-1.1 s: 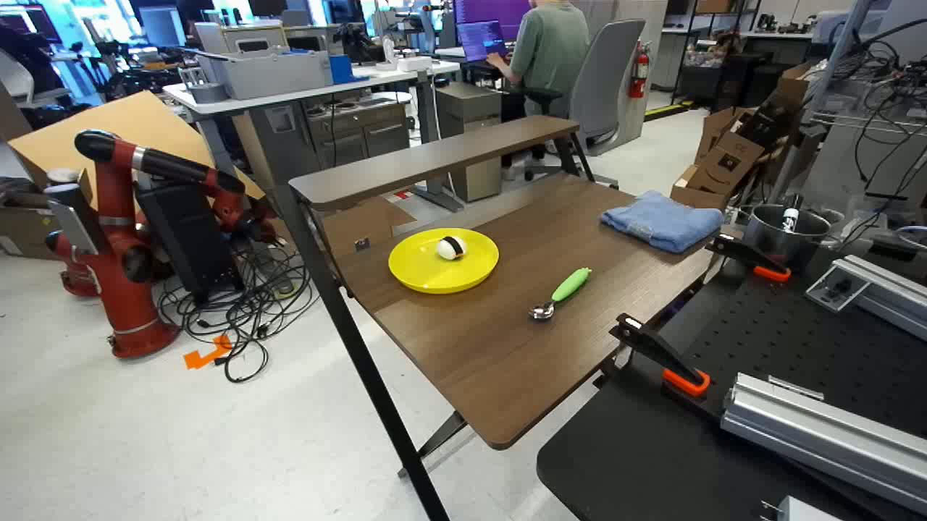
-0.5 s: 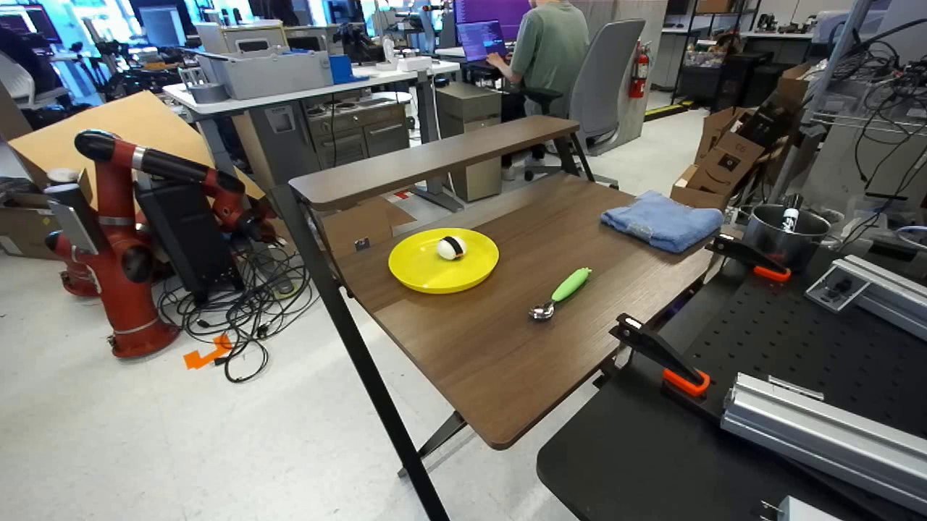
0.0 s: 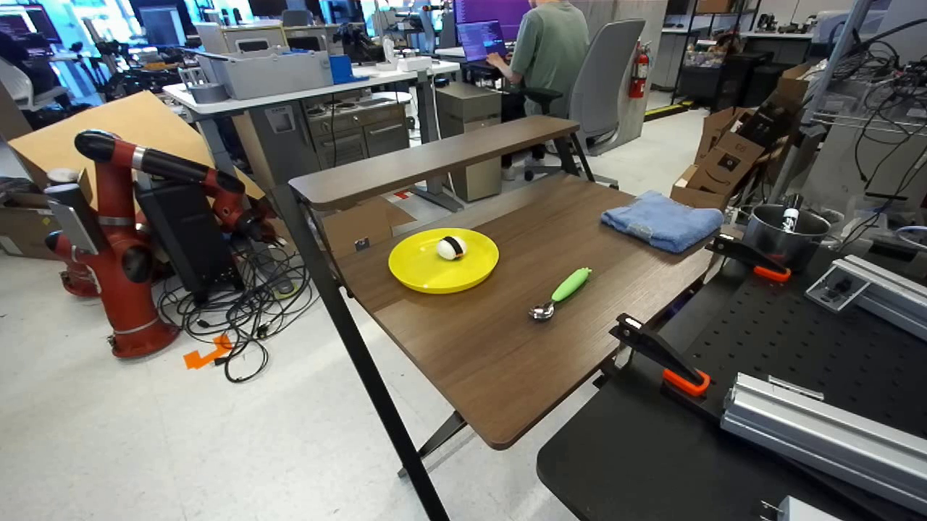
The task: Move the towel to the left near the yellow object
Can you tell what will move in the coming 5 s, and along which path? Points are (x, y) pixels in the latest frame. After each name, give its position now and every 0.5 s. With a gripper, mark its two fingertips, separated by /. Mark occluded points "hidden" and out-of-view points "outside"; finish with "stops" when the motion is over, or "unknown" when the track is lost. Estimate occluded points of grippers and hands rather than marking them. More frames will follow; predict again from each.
folded blue towel: (662, 221) (662, 221) (662, 221) (662, 221) (662, 221) (661, 222) (660, 223) (633, 220) (609, 221) (585, 220) (563, 219)
gripper: outside outside (740, 55)/(706, 59) (701, 115)/(666, 119) (698, 153)/(665, 160) (701, 192)/(669, 201) (683, 210)/(654, 222) (653, 206)/(623, 217) (612, 207)/(580, 217) (591, 204)/(557, 214) (563, 211)/(529, 220)

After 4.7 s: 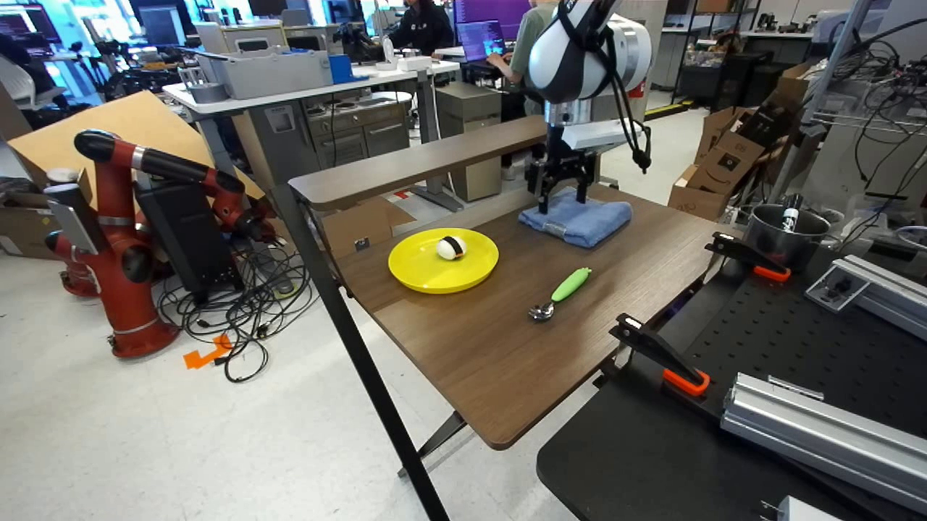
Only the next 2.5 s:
folded blue towel: (577, 219) (556, 220) (542, 223) (534, 224) stops
gripper: (581, 203)/(546, 213) (558, 211)/(523, 221) (542, 213)/(507, 224) (537, 211)/(500, 222) (550, 197)/(512, 208) (573, 160)/(533, 170)

